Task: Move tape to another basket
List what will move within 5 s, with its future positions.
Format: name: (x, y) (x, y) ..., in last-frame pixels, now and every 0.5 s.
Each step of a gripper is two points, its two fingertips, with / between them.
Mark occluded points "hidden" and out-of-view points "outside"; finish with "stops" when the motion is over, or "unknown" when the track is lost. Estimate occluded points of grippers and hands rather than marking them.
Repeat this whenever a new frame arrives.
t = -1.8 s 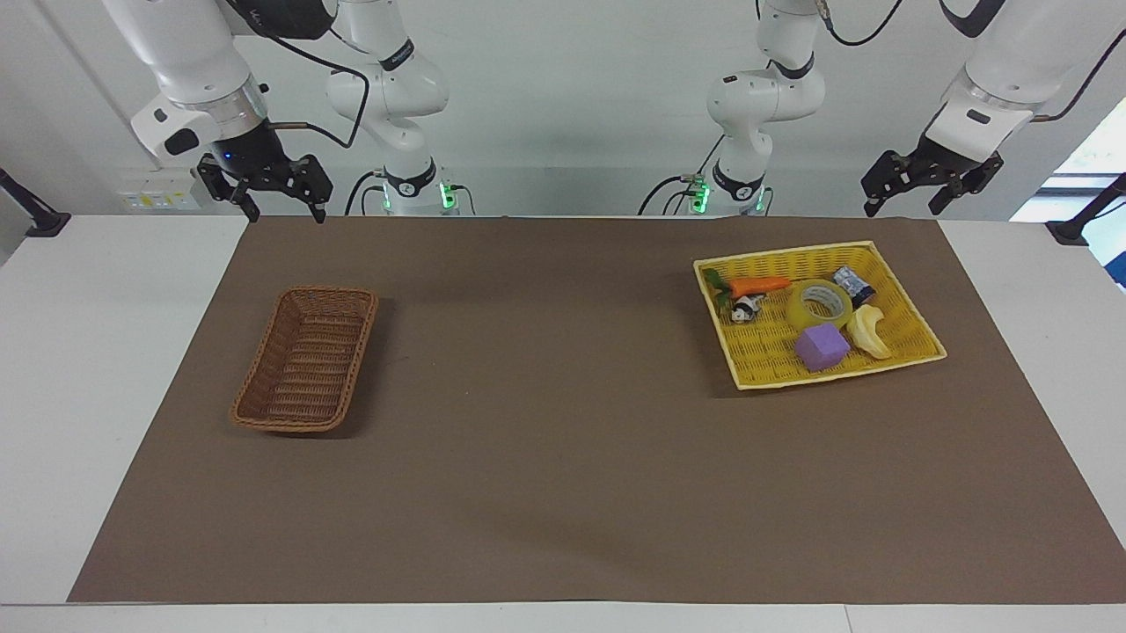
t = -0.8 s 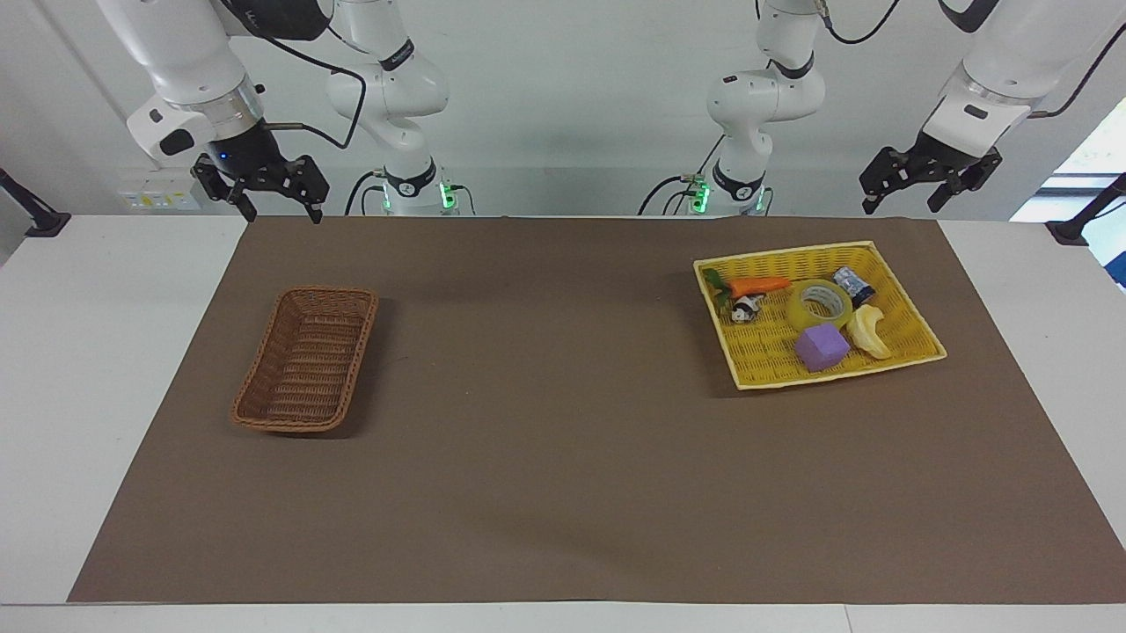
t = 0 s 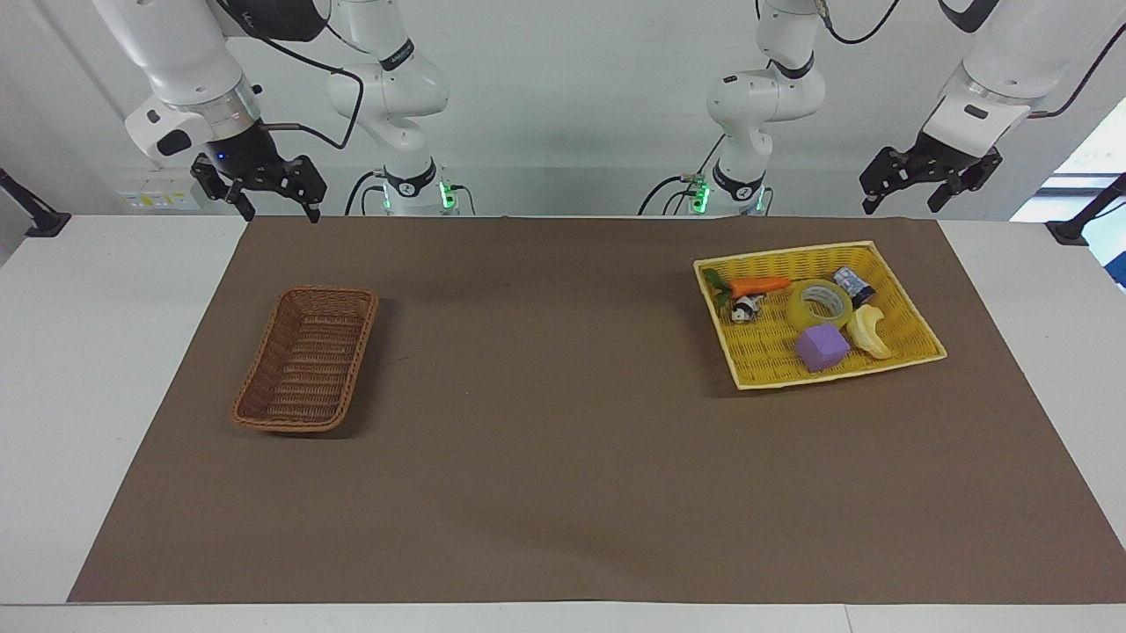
yellow tape roll: (818, 306) (818, 306) (818, 306) (818, 306) (818, 306) (818, 306) (818, 306) (810, 300) (816, 288) (844, 266) (863, 246)
robot's left gripper: (871, 210)/(931, 207) (872, 214)/(932, 211) (865, 226)/(924, 227) (838, 254)/(892, 255) (827, 278)/(877, 281) (813, 296)/(860, 299) (812, 299)/(856, 301) (817, 302)/(831, 303) (826, 292)/(837, 292) (862, 271)/(874, 270) (880, 248)/(892, 247)
robot's right gripper: (253, 216)/(314, 218) (253, 217)/(314, 218) (252, 216)/(313, 218) (252, 216)/(312, 218) (252, 216)/(312, 218) (252, 216)/(312, 218) (252, 216)/(312, 218) (252, 216)/(312, 218) (252, 216)/(312, 218) (252, 216)/(312, 218) (280, 219)/(338, 215)

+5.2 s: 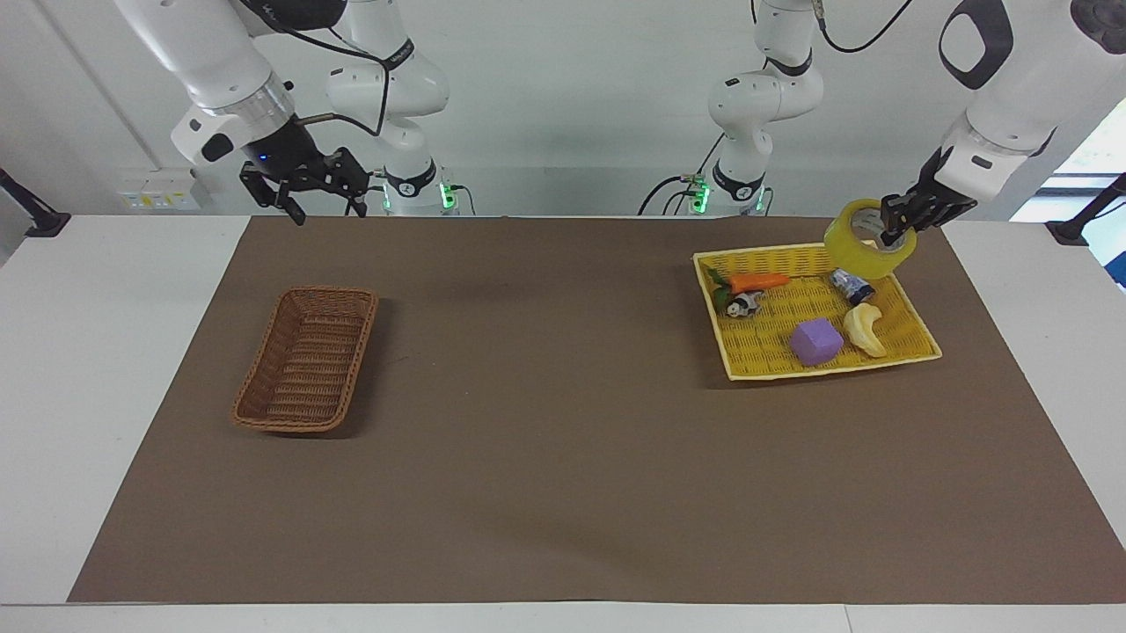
yellow tape roll: (869, 239) (862, 214) (797, 209) (718, 204) (644, 210) (603, 207) (580, 207) (561, 209) (553, 209) (549, 211) (544, 213)
robot's left gripper: (887, 242)/(900, 240) (881, 218)/(894, 217) (819, 217)/(832, 217) (742, 206)/(755, 208) (660, 223)/(671, 226) (614, 217)/(625, 220) (594, 213)/(604, 215) (574, 215)/(584, 216) (569, 214)/(579, 216) (566, 206)/(604, 211) (616, 231)/(657, 235)
robot's right gripper: (305, 220)/(363, 213) (403, 227)/(458, 219) (435, 235)/(489, 228) (487, 228)/(532, 218) (515, 230)/(552, 222) (526, 227)/(564, 218) (528, 220)/(566, 211) (528, 206)/(567, 197) (544, 206)/(559, 202) (541, 214)/(544, 213) (539, 214)/(539, 214)

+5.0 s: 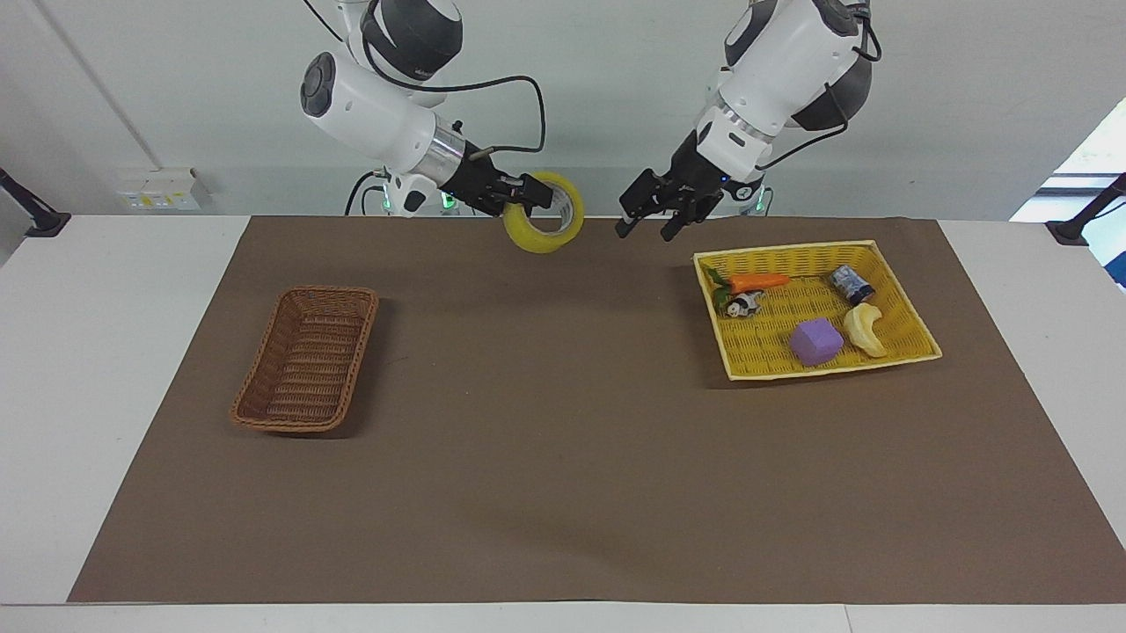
yellow tape roll: (544, 213) (460, 218) (345, 247) (293, 303) (303, 333) (308, 347) (308, 350) (316, 354) (313, 359) stops
robot's left gripper: (622, 233)/(663, 237) (706, 241)/(755, 246) (789, 251)/(844, 253) (829, 232)/(885, 237) (859, 224)/(919, 225) (872, 216)/(932, 215) stops
robot's right gripper: (537, 214)/(537, 214) (452, 216)/(452, 216) (338, 248)/(338, 248) (291, 317)/(291, 317) (306, 348)/(306, 348) (307, 353)/(307, 353) (307, 356)/(307, 356) (313, 358)/(318, 356) (290, 363)/(324, 348) (248, 363)/(294, 345) (238, 368)/(292, 349)

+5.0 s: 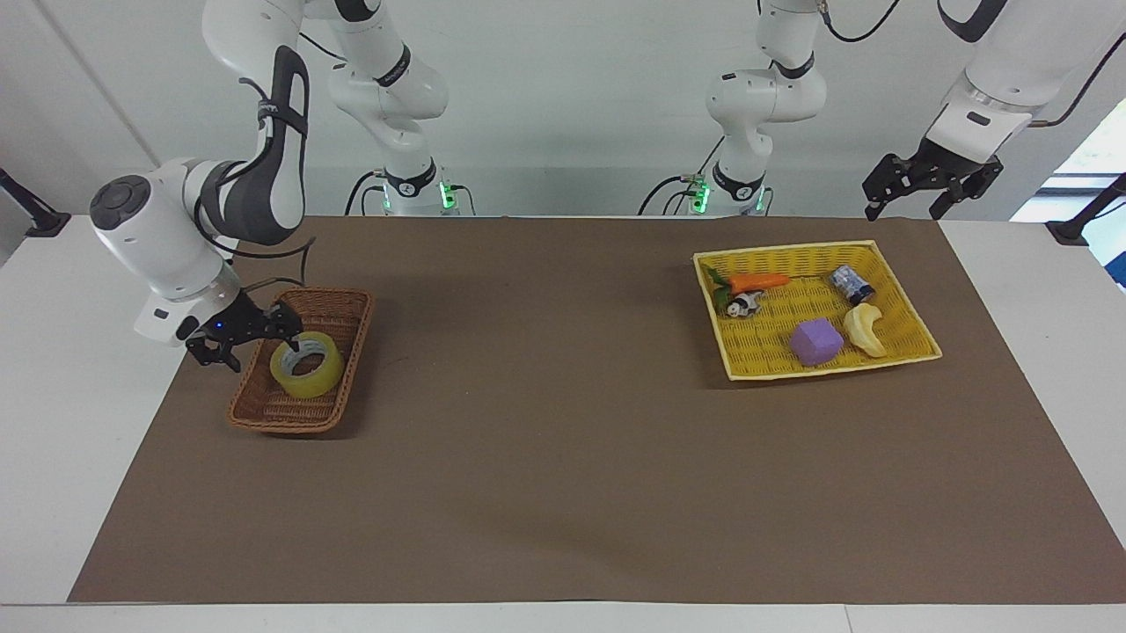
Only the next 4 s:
robot's right gripper: (241, 368)/(295, 349) (301, 349)/(355, 343) (293, 297)/(351, 295) (250, 222)/(314, 221) (240, 187)/(306, 187) stops

